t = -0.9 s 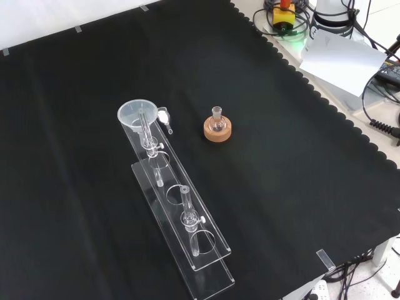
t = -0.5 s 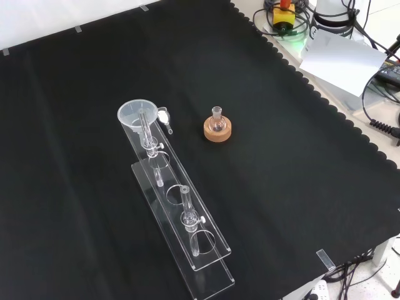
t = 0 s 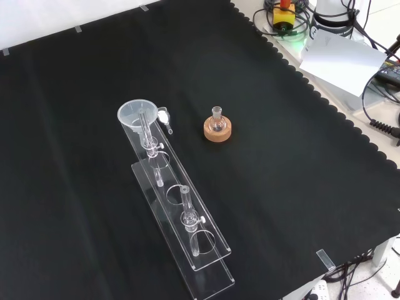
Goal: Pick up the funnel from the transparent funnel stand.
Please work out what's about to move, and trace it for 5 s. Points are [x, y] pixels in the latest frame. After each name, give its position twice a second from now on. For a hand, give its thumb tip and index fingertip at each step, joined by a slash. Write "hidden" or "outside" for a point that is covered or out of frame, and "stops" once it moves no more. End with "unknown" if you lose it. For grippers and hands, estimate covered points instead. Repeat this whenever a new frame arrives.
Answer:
five-fingered robot hand: outside outside [159, 23]/[117, 17] [155, 47]/[111, 42] [148, 88]/[100, 85] [156, 97]/[99, 94] [163, 106]/[102, 105] [167, 112]/[105, 114] [168, 116]/[106, 119] [169, 120]/[107, 124] [167, 120]/[108, 127]

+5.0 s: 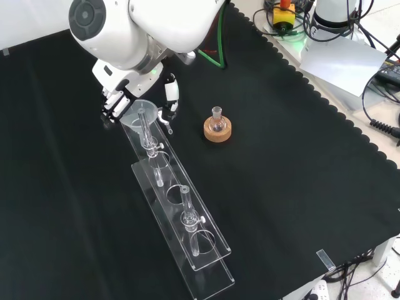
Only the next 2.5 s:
translucent plastic funnel: [138, 119] [139, 119] [141, 117] [137, 98] [139, 74] [144, 54]
five-fingered robot hand: [167, 120]/[108, 127] [164, 119]/[109, 127] [165, 116]/[112, 125] [163, 98]/[106, 103] [167, 76]/[106, 76] [174, 58]/[111, 54]

